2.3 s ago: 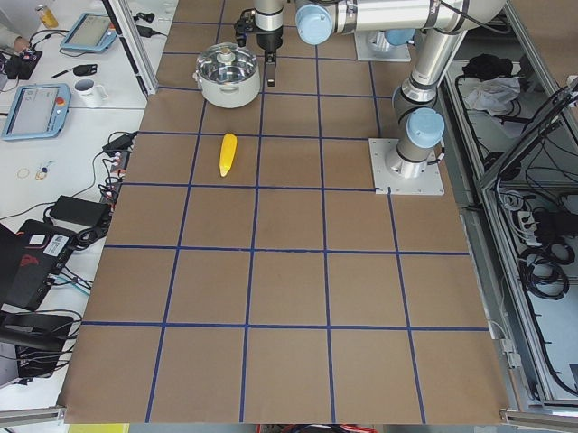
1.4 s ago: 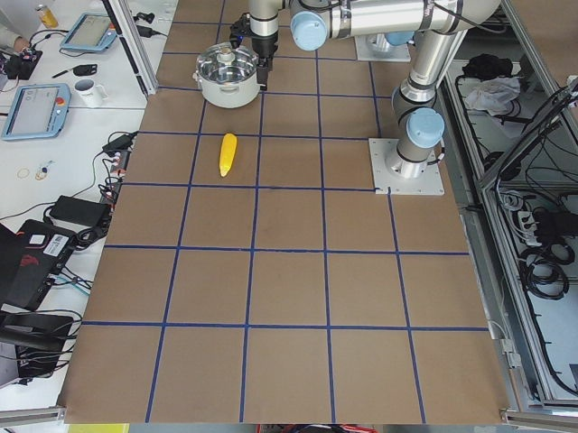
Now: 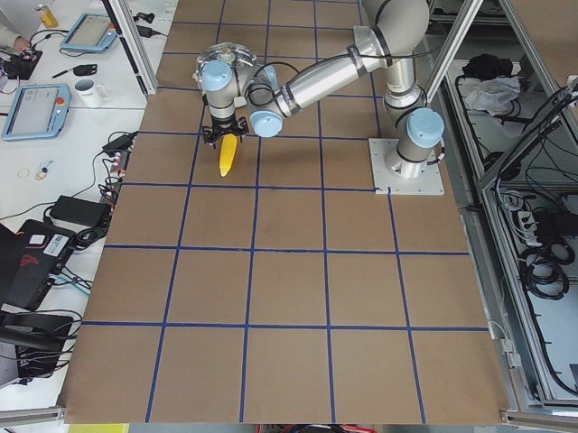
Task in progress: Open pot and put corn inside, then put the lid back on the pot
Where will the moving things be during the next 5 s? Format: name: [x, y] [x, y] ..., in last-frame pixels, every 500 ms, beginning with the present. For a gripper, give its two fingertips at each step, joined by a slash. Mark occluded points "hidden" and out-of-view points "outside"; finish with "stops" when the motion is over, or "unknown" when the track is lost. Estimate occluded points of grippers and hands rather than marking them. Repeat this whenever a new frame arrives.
yellow corn cob: [228, 154] [228, 154] [228, 154] [228, 154] [227, 154] [226, 151] [223, 140] [219, 117] [214, 89] [216, 70] [222, 60]
glass pot lid: [227, 62] [227, 62] [227, 62] [227, 62] [227, 62] [226, 62] [226, 54] [227, 35] hidden hidden hidden
left gripper: outside outside [222, 55]/[223, 46] [224, 58]/[224, 49] [225, 60]/[226, 51] [225, 59]/[226, 52] [226, 49]/[227, 44] [228, 29]/[228, 24] outside outside outside
right gripper: [216, 148]/[239, 143] [215, 153]/[239, 148] [214, 158]/[238, 154] [214, 158]/[238, 155] [214, 157]/[237, 154] [217, 151]/[234, 149] [216, 137]/[230, 135] [211, 112]/[226, 111] [207, 83]/[221, 81] [209, 65]/[223, 63] [216, 55]/[229, 55]

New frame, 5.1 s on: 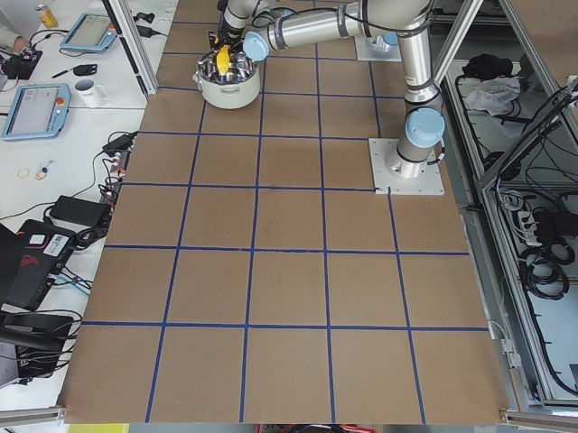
yellow corn cob: [223, 59] [222, 64] [222, 69] [221, 73] stops
glass pot lid: hidden hidden hidden hidden hidden hidden hidden hidden [222, 44] [223, 51] [224, 58]
left gripper: outside outside outside outside outside outside outside outside [222, 38]/[223, 33] [223, 45]/[223, 40] [223, 52]/[224, 47]
right gripper: [217, 54]/[230, 54] [215, 53]/[232, 54] [214, 53]/[233, 54] [213, 52]/[234, 54] [219, 54]/[234, 52] [225, 55]/[234, 51] [233, 58]/[237, 51] [249, 67]/[251, 58] [261, 73]/[262, 63] stops

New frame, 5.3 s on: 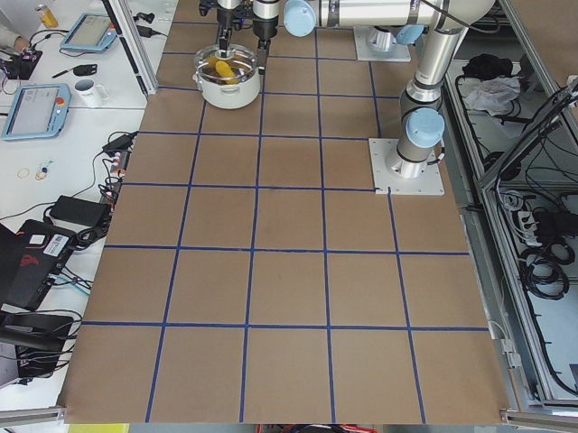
left gripper: [223, 56]/[224, 51] [224, 57]/[225, 52] [225, 58]/[226, 52] [225, 59]/[226, 52] [225, 60]/[226, 51] [227, 55]/[228, 46] [229, 50]/[230, 41] [231, 45]/[231, 36] [231, 38]/[232, 30] outside outside

